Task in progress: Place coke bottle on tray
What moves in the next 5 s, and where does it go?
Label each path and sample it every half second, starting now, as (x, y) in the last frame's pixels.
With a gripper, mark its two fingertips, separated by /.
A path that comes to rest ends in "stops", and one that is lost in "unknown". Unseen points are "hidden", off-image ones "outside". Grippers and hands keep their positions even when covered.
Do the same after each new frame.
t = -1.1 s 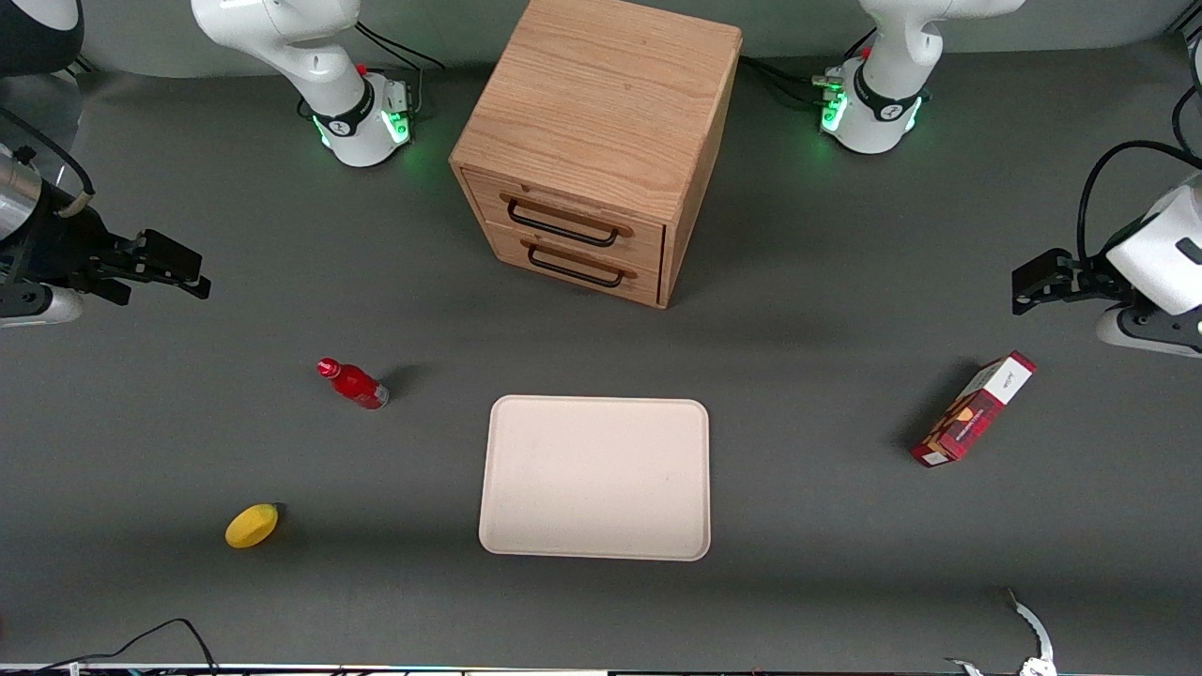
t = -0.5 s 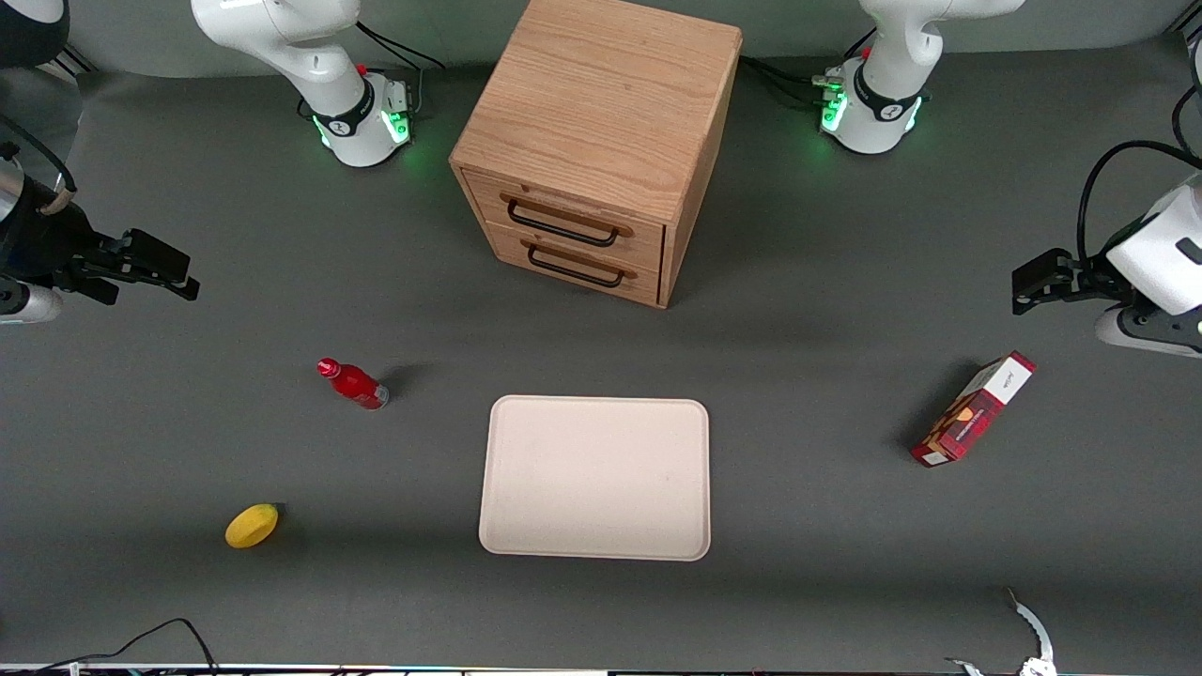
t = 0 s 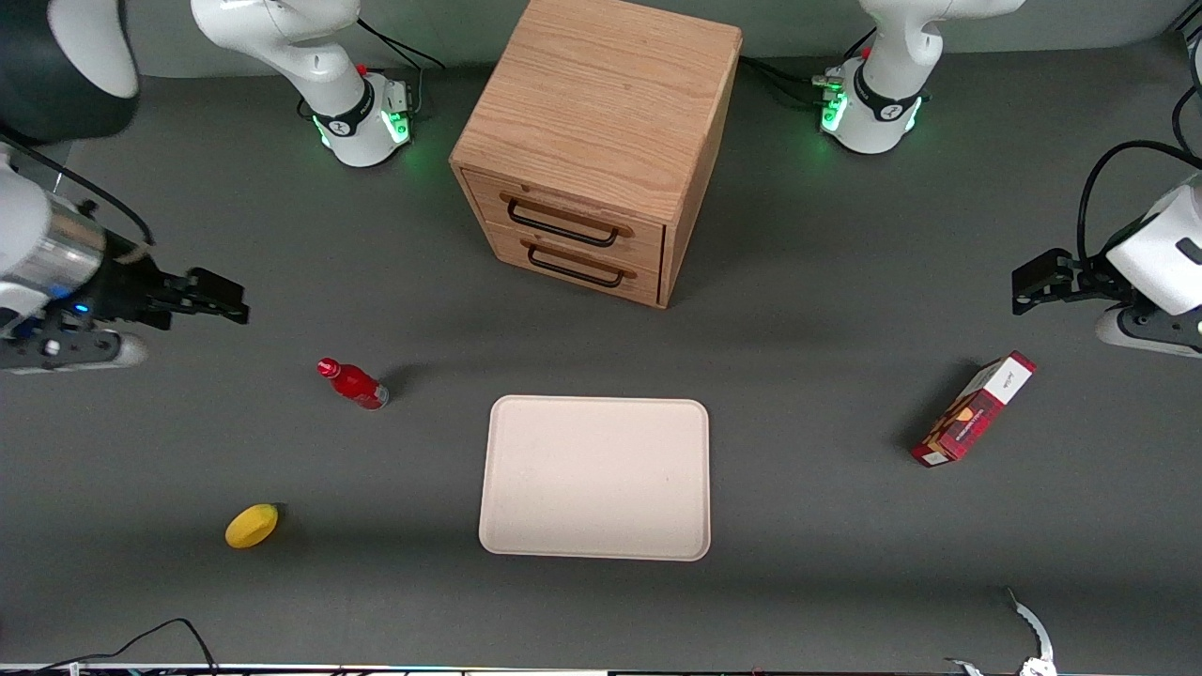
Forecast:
red coke bottle: (353, 383) (353, 383) (353, 383) (353, 383) (353, 383) (353, 383) (353, 383) (353, 383) (349, 385) (334, 384) (293, 372)
gripper: (178, 324)/(248, 319) (228, 381)/(294, 377) (282, 383)/(340, 379) (303, 358)/(357, 353) (305, 360)/(357, 353) (309, 367)/(355, 360) (316, 370)/(352, 364) (322, 370)/(346, 367) (322, 370)/(340, 367) (305, 371)/(325, 368) (257, 357)/(279, 353)

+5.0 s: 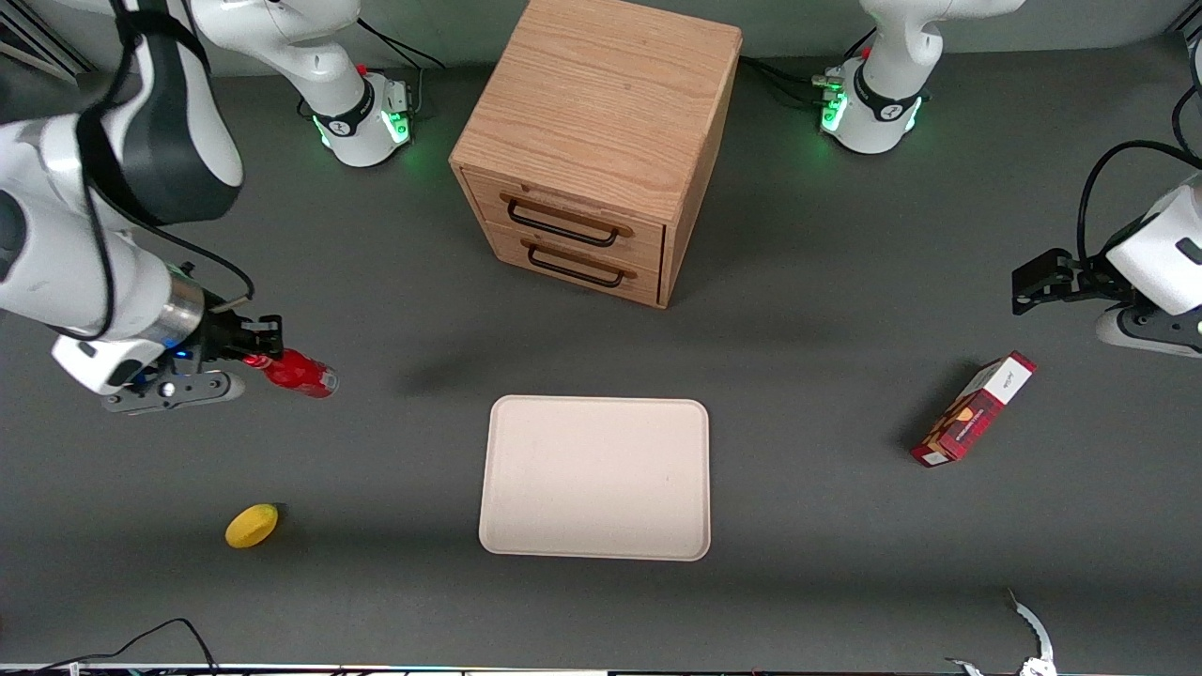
red coke bottle: (293, 372) (297, 377) (396, 433) (466, 476) (503, 492) (511, 500) stops
gripper: (257, 357)/(279, 353) (247, 357)/(272, 353) (374, 415)/(397, 410) (452, 468)/(472, 462) (476, 478)/(495, 473) (483, 485)/(502, 479) (474, 488)/(510, 477) (457, 493)/(514, 477) (408, 465)/(470, 454) (293, 406)/(361, 400) (151, 344)/(222, 341)

